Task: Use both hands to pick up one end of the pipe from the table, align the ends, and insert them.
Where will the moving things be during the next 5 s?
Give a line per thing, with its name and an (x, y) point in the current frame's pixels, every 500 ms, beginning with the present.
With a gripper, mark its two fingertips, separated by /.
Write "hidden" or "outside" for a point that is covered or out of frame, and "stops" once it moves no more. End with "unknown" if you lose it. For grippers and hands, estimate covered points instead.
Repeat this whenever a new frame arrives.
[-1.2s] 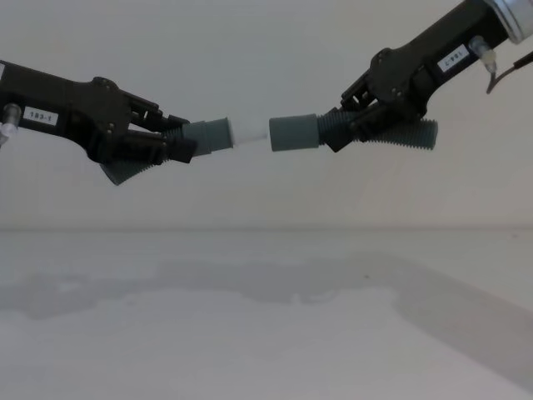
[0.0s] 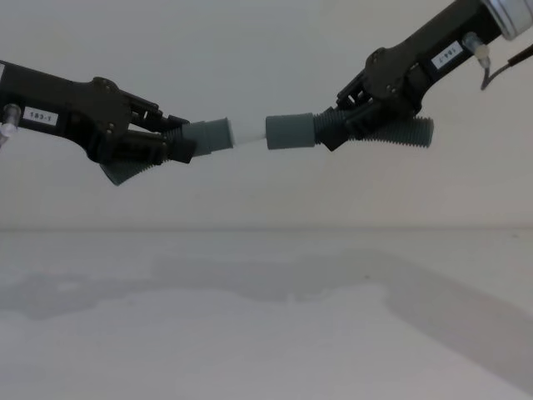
gray hose with gray socket: (349, 129) (348, 126) (347, 122) (348, 118) (350, 114) (349, 113) (346, 116) (344, 114) (343, 112) (347, 109) (351, 112)
right gripper: (325, 116)/(325, 143) (324, 112)/(324, 139) (323, 109)/(323, 136) (323, 105)/(323, 132) (326, 100)/(326, 127) (325, 100)/(325, 128) (322, 102)/(322, 131) (319, 101)/(319, 129) (319, 99)/(319, 126) (324, 96)/(324, 122) (327, 99)/(327, 126)

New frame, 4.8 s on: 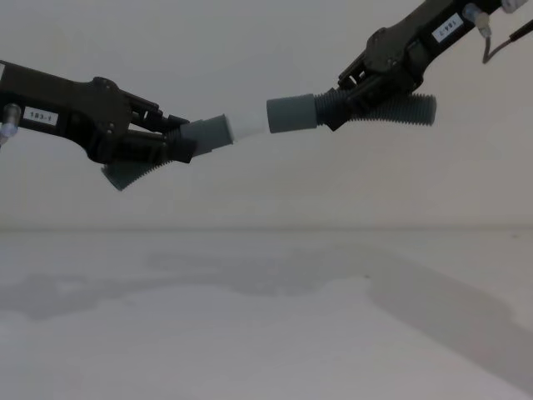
gray hose with gray socket: (351, 109) (351, 116) (346, 118) (344, 118) (346, 115) (346, 114) (345, 111) (342, 107) stops
right gripper: (327, 97)/(327, 123) (327, 103)/(327, 130) (322, 105)/(322, 132) (320, 106)/(321, 133) (322, 103)/(322, 130) (322, 101)/(323, 128) (320, 99)/(322, 125) (317, 96)/(319, 122) stops

